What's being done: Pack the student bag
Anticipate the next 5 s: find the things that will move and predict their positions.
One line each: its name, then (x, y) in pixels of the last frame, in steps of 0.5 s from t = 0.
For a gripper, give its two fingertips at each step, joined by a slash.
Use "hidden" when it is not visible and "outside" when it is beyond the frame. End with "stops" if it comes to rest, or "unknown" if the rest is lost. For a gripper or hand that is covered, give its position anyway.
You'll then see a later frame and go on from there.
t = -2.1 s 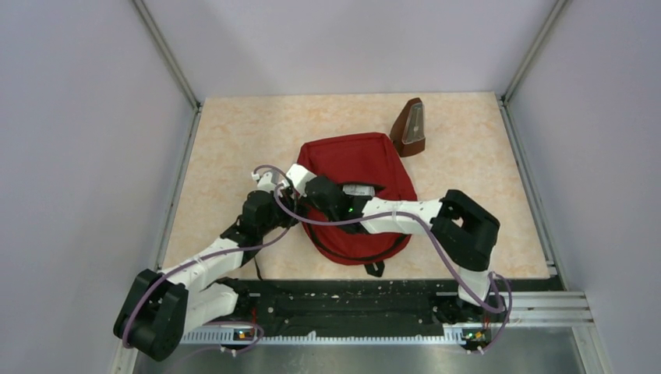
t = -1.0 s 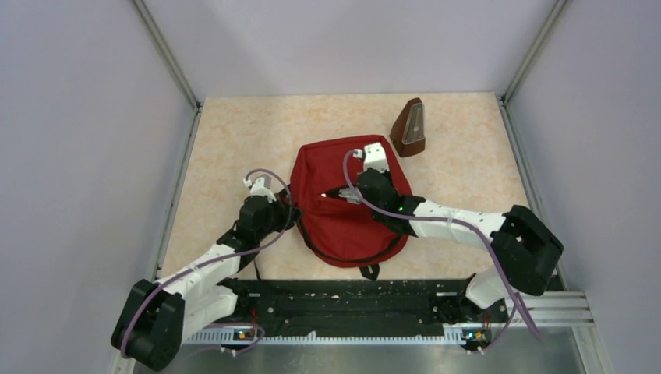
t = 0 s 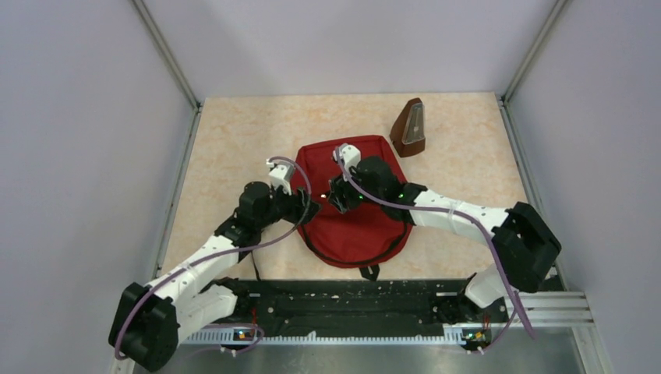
red backpack: (352, 200) (353, 200) (354, 200) (353, 201) (352, 201) (349, 203) (345, 204) (344, 204) (342, 204) (339, 204) (335, 205)
robot's left gripper: (306, 200)/(321, 206) (309, 202)/(322, 208) (315, 203)/(317, 204) (317, 203)/(317, 203) (314, 202)/(314, 202) (304, 200)/(304, 200) (295, 202)/(311, 204) (277, 232)/(299, 224) (290, 235)/(299, 230) (280, 200)/(280, 200) (267, 163)/(284, 158)
robot's right gripper: (330, 199)/(340, 190) (330, 197)/(336, 192) (327, 193)/(334, 188) (325, 196)/(332, 191) (333, 195)/(333, 195) (359, 184)/(359, 184) (357, 202)/(373, 195) (387, 184)/(411, 183) (378, 155)/(397, 157) (383, 175)/(383, 175) (382, 213)/(392, 213)

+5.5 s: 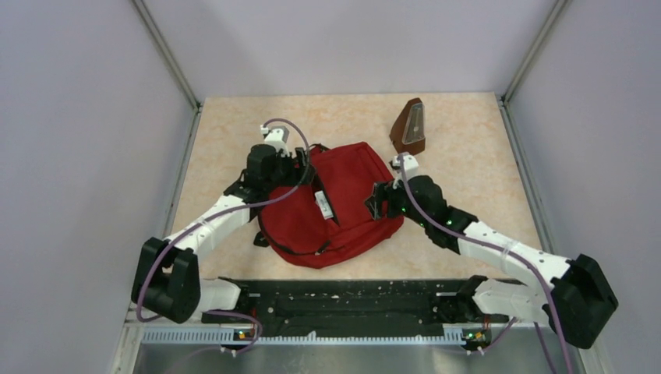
robot's left gripper: (293, 169)/(314, 169) (307, 189)/(309, 189) (307, 194)/(308, 194) (304, 197)/(309, 198) (311, 200)/(311, 200) (311, 200)/(311, 200) (311, 200)/(311, 200) (310, 199)/(310, 199) (307, 197)/(307, 197) (297, 193)/(311, 196) (303, 169)/(313, 172)
robot's right gripper: (366, 201)/(385, 194) (333, 208)/(351, 194) (319, 203)/(339, 190) (336, 190)/(359, 179) (324, 193)/(340, 173) (315, 191)/(320, 174) (310, 190)/(314, 173) (309, 183)/(310, 175) (312, 174)/(312, 174) (315, 170)/(315, 170) (316, 170)/(316, 170)

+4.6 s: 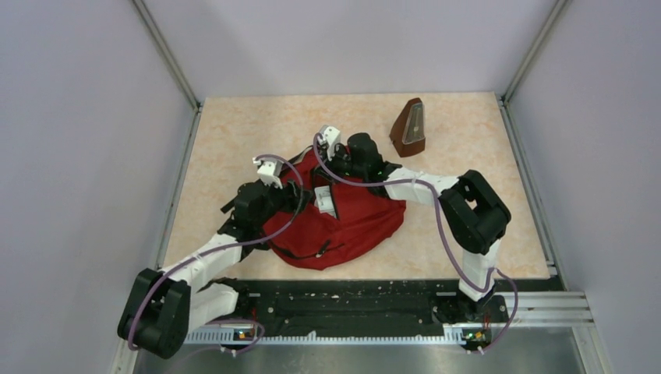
robot's left gripper: (295, 188)/(311, 191) (306, 170)/(313, 171) (313, 169)/(313, 169) (312, 168)/(312, 168) (314, 177)/(314, 177) (318, 191)/(318, 191) (310, 193)/(310, 193) (311, 195)/(311, 195) (315, 200)/(315, 200) (316, 204)/(316, 204) (310, 201)/(310, 201)
robot's right gripper: (316, 169)/(316, 169) (316, 170)/(316, 170) (316, 171)/(317, 169) (333, 147)/(348, 137) (331, 173)/(346, 165) (325, 172)/(343, 166) (323, 179)/(341, 171) (327, 215)/(347, 198) (336, 215)/(358, 199) (335, 224)/(354, 202) (319, 211)/(328, 193)

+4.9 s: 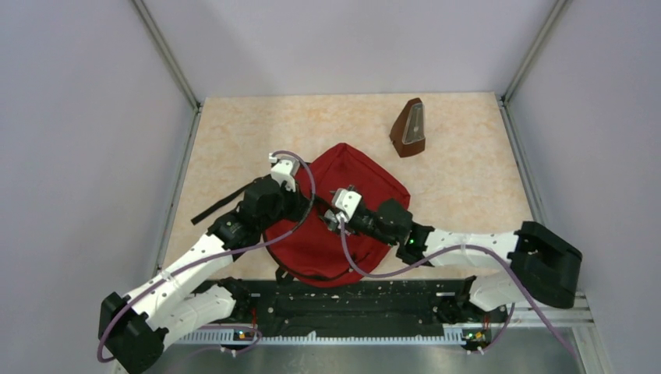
robot's left gripper: (310, 201)/(310, 201) (308, 201)/(308, 201) (308, 201)/(308, 201) (305, 197)/(309, 198) (285, 202)/(307, 204) (290, 190)/(302, 192) (303, 193)/(309, 195) (303, 193)/(303, 193) (294, 189)/(294, 189) (284, 188)/(301, 187) (302, 206)/(315, 203)
robot's right gripper: (319, 212)/(329, 193) (312, 206)/(317, 193) (306, 203)/(309, 195) (308, 196)/(308, 196) (314, 193)/(314, 193) (313, 195)/(313, 195) (313, 197)/(313, 197) (324, 204)/(324, 204) (340, 215)/(340, 215) (339, 226)/(352, 211) (336, 214)/(351, 201)

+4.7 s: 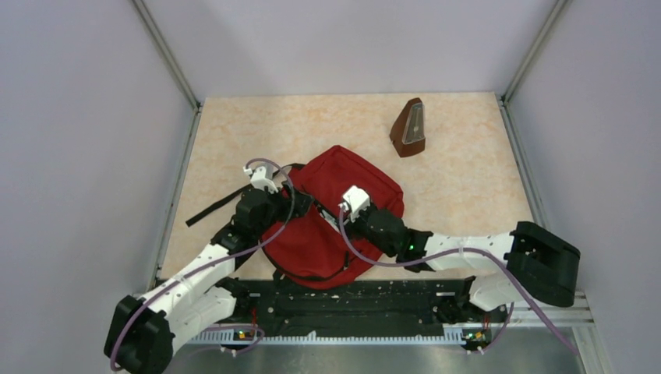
robot's left gripper: (295, 200)/(312, 197) (312, 206)/(312, 206) (314, 205)/(314, 205) (323, 213)/(324, 213) (317, 210)/(317, 210) (303, 216)/(303, 216) (301, 216)/(301, 216) (304, 213)/(304, 213) (314, 208)/(314, 208) (294, 207)/(306, 204) (282, 206)/(301, 199)
robot's right gripper: (336, 219)/(351, 205) (334, 206)/(351, 195) (352, 201)/(352, 201) (346, 207)/(346, 207) (340, 208)/(340, 208) (338, 209)/(338, 209) (335, 209)/(335, 209) (332, 206)/(332, 206) (331, 211)/(331, 211) (320, 220)/(334, 206) (308, 218)/(319, 210)

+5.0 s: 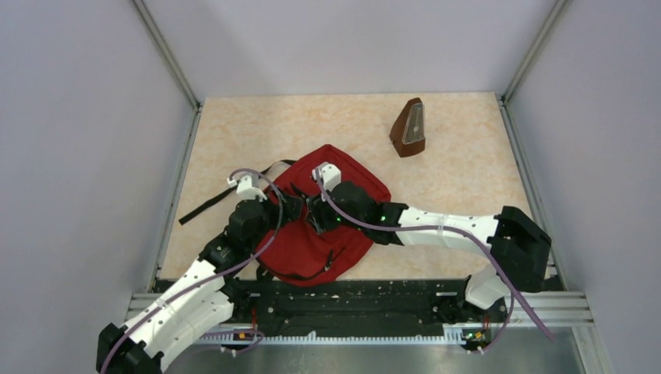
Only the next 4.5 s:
robot's left gripper: (282, 205)/(301, 199) (282, 191)/(295, 185) (292, 192)/(296, 191) (292, 194)/(295, 193) (288, 198)/(297, 192) (296, 189)/(296, 189) (298, 184)/(298, 184) (278, 179)/(300, 172) (233, 179)/(259, 167) (209, 186)/(241, 176)
robot's right gripper: (307, 217)/(318, 209) (308, 205)/(319, 200) (306, 204)/(312, 202) (307, 200)/(307, 200) (316, 206)/(316, 206) (336, 218)/(336, 218) (351, 233)/(351, 233) (349, 236)/(370, 223) (410, 182)/(438, 182) (440, 174)/(472, 180)

